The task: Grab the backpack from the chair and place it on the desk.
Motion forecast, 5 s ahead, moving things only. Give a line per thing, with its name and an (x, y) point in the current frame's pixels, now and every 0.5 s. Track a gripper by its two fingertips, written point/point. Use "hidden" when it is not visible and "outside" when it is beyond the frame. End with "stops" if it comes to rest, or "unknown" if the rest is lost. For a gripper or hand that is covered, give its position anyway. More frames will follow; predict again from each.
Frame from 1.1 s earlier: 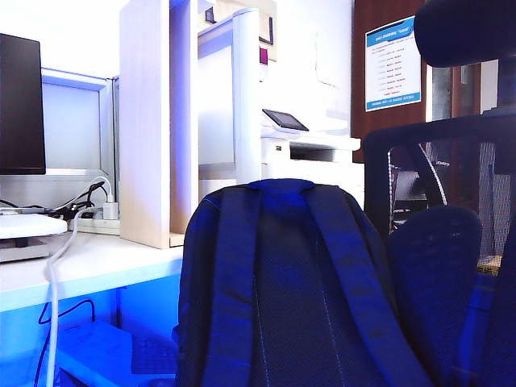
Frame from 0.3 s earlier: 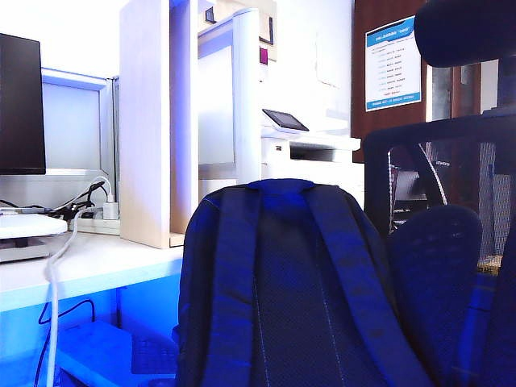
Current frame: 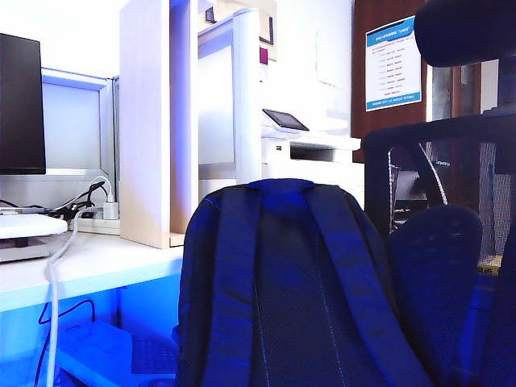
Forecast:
dark blue backpack: (293, 295) (293, 295) (293, 295) (293, 295) (293, 295) (296, 294) (290, 285) (256, 205) (146, 89) (77, 136) (55, 216)
left gripper: outside outside outside (133, 82)/(102, 117) (196, 164)/(165, 184) (219, 197)/(197, 214) (233, 185)/(219, 198) (228, 140)/(221, 147) outside outside outside
right gripper: outside outside outside outside (401, 31)/(444, 85) (400, 44)/(444, 96) (398, 60)/(443, 111) (396, 60)/(439, 113) (392, 47)/(432, 104) (394, 43)/(419, 81) (400, 49)/(401, 52)

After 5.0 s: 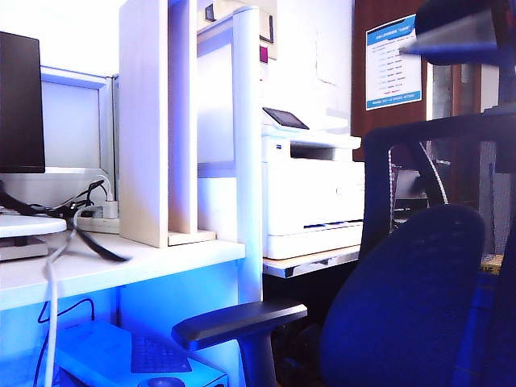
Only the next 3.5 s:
right gripper: (400, 49)/(401, 52) (399, 50)/(400, 53) (424, 43)/(425, 46) (468, 31)/(470, 34) outside outside outside outside

